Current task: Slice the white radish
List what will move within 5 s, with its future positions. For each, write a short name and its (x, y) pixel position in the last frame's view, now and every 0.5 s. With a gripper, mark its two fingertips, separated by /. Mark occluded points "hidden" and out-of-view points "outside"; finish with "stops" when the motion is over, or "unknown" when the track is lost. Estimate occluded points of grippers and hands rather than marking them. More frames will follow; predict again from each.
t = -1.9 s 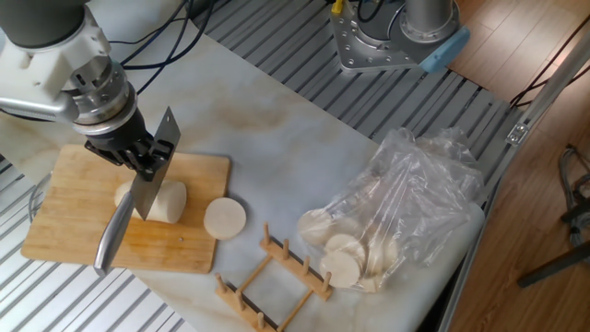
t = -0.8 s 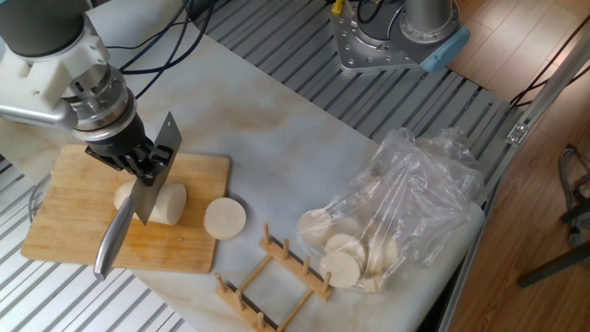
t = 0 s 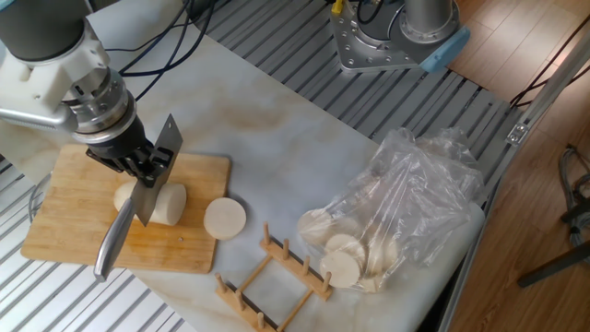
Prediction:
steel cleaver: (142, 192) (143, 193) (144, 194) (144, 196) (145, 197) (145, 200) (146, 201) stops
gripper: (148, 180)/(147, 179) (148, 180)/(147, 180) (146, 182)/(146, 182) (145, 183)/(144, 183) (144, 184)/(143, 184) (144, 186)/(144, 186) (146, 188)/(145, 188) (147, 190)/(146, 190) (148, 191)/(147, 191) (153, 195)/(152, 195) (153, 198)/(153, 198)

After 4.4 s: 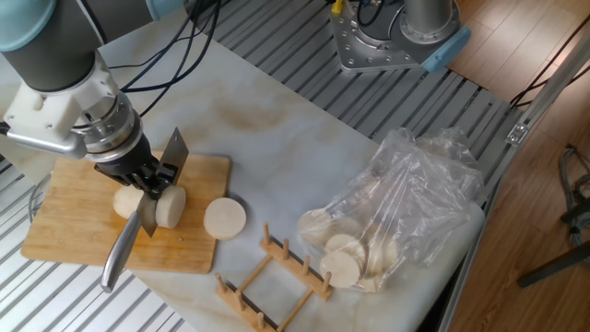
steel cleaver: (147, 203) (148, 204) (149, 204) (149, 206) (149, 208) (148, 212) (147, 215) (151, 229) stops
peeled white radish: (150, 206) (150, 206) (150, 206) (150, 207) (149, 208) (148, 211) (147, 213) (144, 219) stops
round white radish slice: (171, 207) (171, 207) (171, 207) (171, 207) (170, 209) (169, 212) (169, 214) (168, 219) stops
gripper: (152, 194)/(151, 194) (153, 197)/(153, 197) (153, 199)/(153, 199) (153, 200)/(152, 200) (153, 200)/(150, 199) (156, 201)/(145, 199) (158, 200)/(145, 198) (159, 202)/(146, 199) (158, 202)/(145, 200) (155, 206)/(144, 203) (160, 205)/(145, 201)

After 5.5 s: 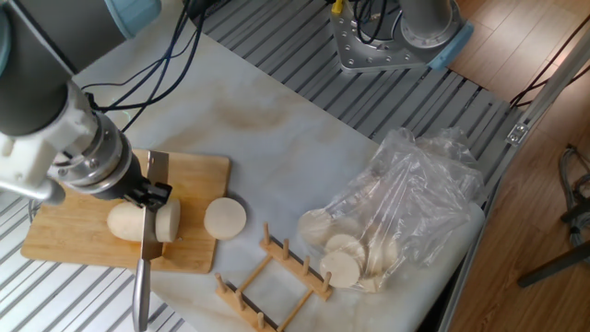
gripper: (157, 204)/(143, 200) (156, 206)/(144, 202) (157, 203)/(149, 201) (154, 199)/(152, 198) (155, 195)/(154, 195) (151, 196)/(150, 195) (151, 207)/(150, 207) (158, 203)/(157, 203) (157, 195)/(156, 195) (153, 191)/(152, 191) (153, 187)/(147, 188)

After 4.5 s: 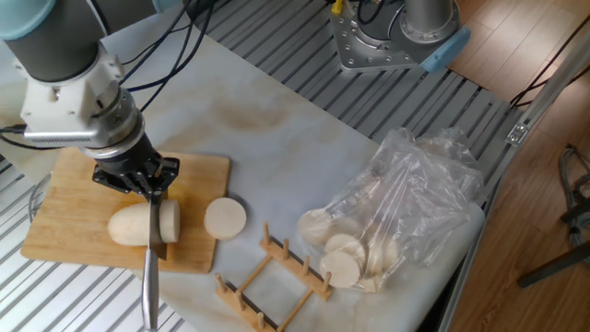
steel cleaver: (155, 236) (152, 234) (150, 231) (147, 229) (144, 226) (156, 219) stops
peeled white radish: (144, 224) (141, 222) (139, 220) (136, 219) (136, 217) (151, 211) stops
gripper: (153, 191)/(152, 191) (153, 187)/(147, 187) (153, 190)/(148, 190) (152, 188)/(148, 188) (158, 193)/(155, 193) (168, 185)/(167, 185) (170, 187)/(168, 187) (167, 187)/(167, 187) (167, 186)/(166, 186) (166, 190)/(166, 189) (166, 193)/(165, 193)

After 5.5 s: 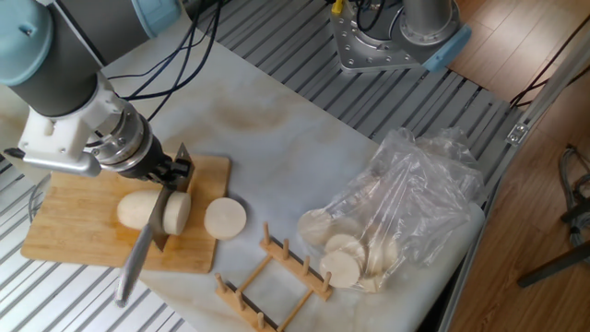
steel cleaver: (159, 218) (153, 232) (149, 242) (149, 242) (149, 242) (149, 242) (150, 240) (150, 240) (150, 237) (150, 232) (150, 228)
peeled white radish: (154, 211) (148, 220) (143, 227) (144, 227) (144, 227) (144, 227) (144, 226) (145, 224) (146, 220) (146, 215) (146, 210)
round white radish slice: (177, 213) (171, 223) (167, 230) (168, 230) (168, 230) (168, 230) (168, 228) (169, 226) (170, 223) (170, 217) (170, 211)
gripper: (168, 193)/(164, 193) (171, 193)/(162, 192) (175, 189)/(164, 187) (173, 193)/(161, 192) (163, 207)/(153, 206) (153, 215)/(147, 214) (152, 204)/(152, 203) (157, 200)/(156, 199) stops

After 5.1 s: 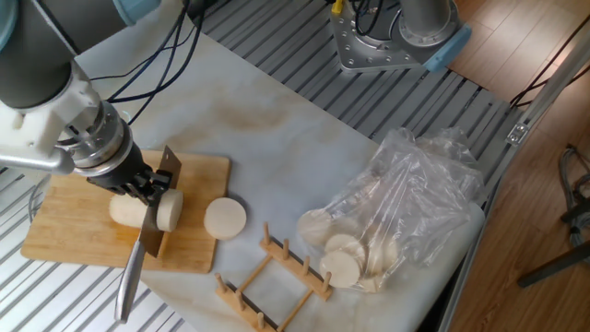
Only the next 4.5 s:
steel cleaver: (150, 227) (149, 234) (150, 237) (150, 236) (150, 236) (150, 235) (145, 237) (140, 238) (140, 241) (146, 245)
peeled white radish: (146, 209) (146, 211) (146, 210) (146, 209) (145, 207) (145, 207) (138, 205) (132, 203) (128, 202) (127, 202)
gripper: (154, 201)/(153, 201) (152, 211)/(152, 211) (150, 207)/(149, 207) (149, 204)/(148, 204) (149, 200)/(148, 200) (145, 203)/(144, 203) (142, 206)/(142, 206) (141, 213)/(140, 213) (142, 216)/(141, 216) (150, 220)/(150, 220)

